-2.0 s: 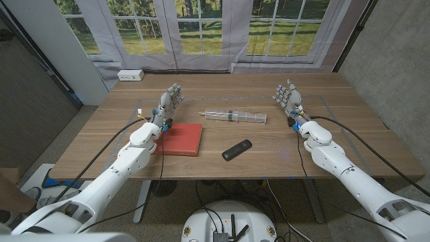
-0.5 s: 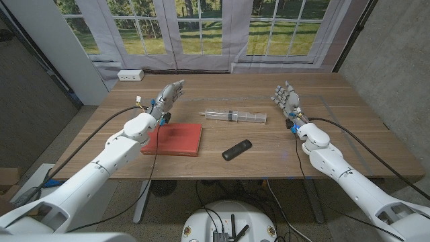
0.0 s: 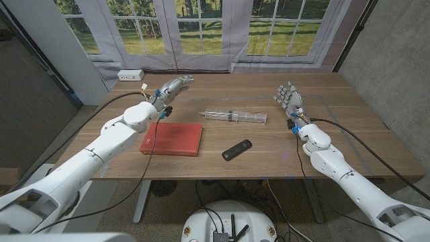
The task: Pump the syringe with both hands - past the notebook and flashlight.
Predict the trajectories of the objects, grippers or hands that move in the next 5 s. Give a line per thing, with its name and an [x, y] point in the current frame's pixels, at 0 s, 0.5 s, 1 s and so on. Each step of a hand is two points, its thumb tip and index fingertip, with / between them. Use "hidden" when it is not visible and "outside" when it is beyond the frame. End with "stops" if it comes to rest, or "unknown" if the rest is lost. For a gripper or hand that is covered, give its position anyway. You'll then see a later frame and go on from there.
left hand: [189, 87]/[192, 77] [202, 81]/[200, 74] [206, 86]/[206, 74] [210, 92]/[212, 74] [214, 97]/[219, 77] [216, 105]/[222, 83] [217, 110]/[224, 88] [218, 114]/[226, 93] [218, 118]/[226, 98] [219, 121]/[226, 101] [219, 123]/[226, 104]

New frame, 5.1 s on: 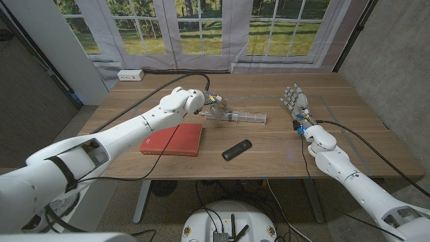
large clear plastic syringe: [234, 116] [234, 116] [234, 116] [235, 117] [236, 117] [236, 116] [235, 113] [238, 106] [243, 100] [248, 97] [252, 96]
left hand: [219, 123]/[226, 105] [220, 123]/[226, 107] [220, 124]/[226, 109] [221, 123]/[227, 112] [222, 122]/[228, 113] [222, 120]/[228, 112] [221, 119]/[226, 110] [224, 113]/[229, 104] [229, 109]/[233, 99] [234, 107]/[237, 95] [239, 107]/[240, 95]
right hand: [299, 88]/[296, 83] [300, 88]/[297, 83] [300, 89]/[297, 84] [300, 89]/[297, 84] [299, 88]/[296, 83] [298, 88]/[295, 82] [298, 87]/[294, 82] [298, 87]/[295, 82] [301, 88]/[298, 82] [305, 88]/[302, 82] [308, 87]/[304, 81]

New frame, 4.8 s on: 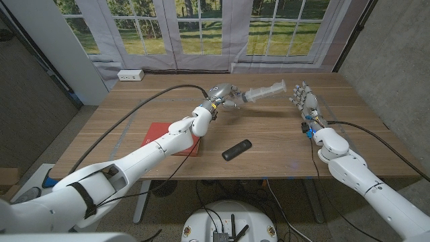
right hand: [307, 87]/[304, 82] [308, 86]/[305, 80] [309, 85]/[306, 79] [309, 84]/[306, 77] [309, 83]/[305, 76] [308, 82]/[306, 74] [303, 81]/[304, 73] [295, 82]/[298, 75] [289, 84]/[293, 77] [285, 85]/[289, 78] [282, 85]/[286, 78]

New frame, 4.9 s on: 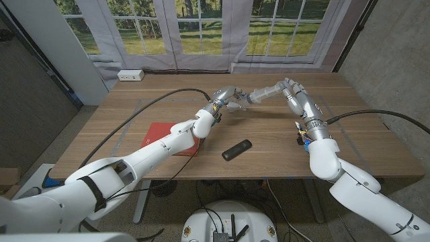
large clear plastic syringe: [255, 97] [254, 97] [254, 97] [253, 97] [252, 97] [251, 97] [249, 97] [247, 99] [244, 100] stops
right hand: [282, 85]/[286, 79] [281, 84]/[285, 78] [280, 84]/[283, 77] [279, 84]/[281, 78] [276, 85]/[279, 79] [274, 86]/[275, 81] [271, 87]/[272, 82] [267, 88]/[268, 83] [263, 90]/[263, 84] [259, 92]/[258, 87] [255, 93]/[255, 88]

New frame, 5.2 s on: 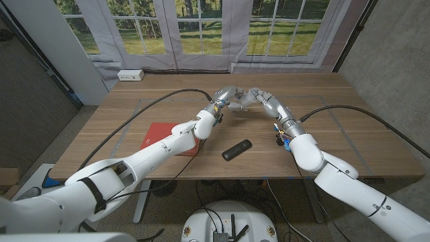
large clear plastic syringe: [242, 101] [242, 101] [242, 101] [243, 101] [242, 101] [242, 101] [239, 101] [234, 102] [230, 103] [226, 106] [223, 107]
left hand: [247, 110]/[245, 95] [247, 110]/[245, 95] [246, 111]/[245, 96] [246, 111]/[245, 96] [245, 111]/[244, 96] [243, 111]/[243, 95] [240, 111]/[239, 94] [235, 112]/[234, 94] [230, 113]/[231, 95] [227, 114]/[229, 98] [224, 116]/[227, 100]
right hand: [255, 93]/[254, 89] [255, 93]/[254, 89] [258, 92]/[256, 89] [261, 91]/[259, 87] [265, 89]/[263, 84] [269, 87]/[267, 81] [273, 86]/[270, 79] [277, 87]/[273, 78] [280, 86]/[276, 77] [284, 85]/[279, 76] [288, 84]/[285, 77]

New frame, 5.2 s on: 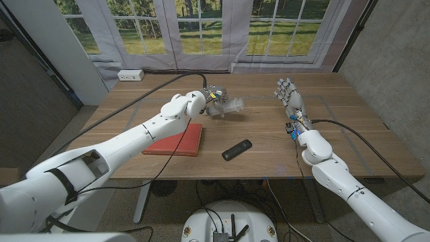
left hand: [222, 117]/[226, 101] [220, 119]/[224, 104] [218, 120]/[223, 105] [217, 121]/[223, 107] [217, 121]/[223, 107] [219, 122]/[223, 107] [220, 122]/[224, 105] [222, 121]/[224, 101] [224, 115]/[223, 97] [225, 109]/[221, 93] [227, 103]/[220, 89]
right hand: [290, 84]/[288, 78] [292, 86]/[289, 80] [292, 87]/[288, 81] [292, 89]/[288, 83] [292, 90]/[288, 84] stops

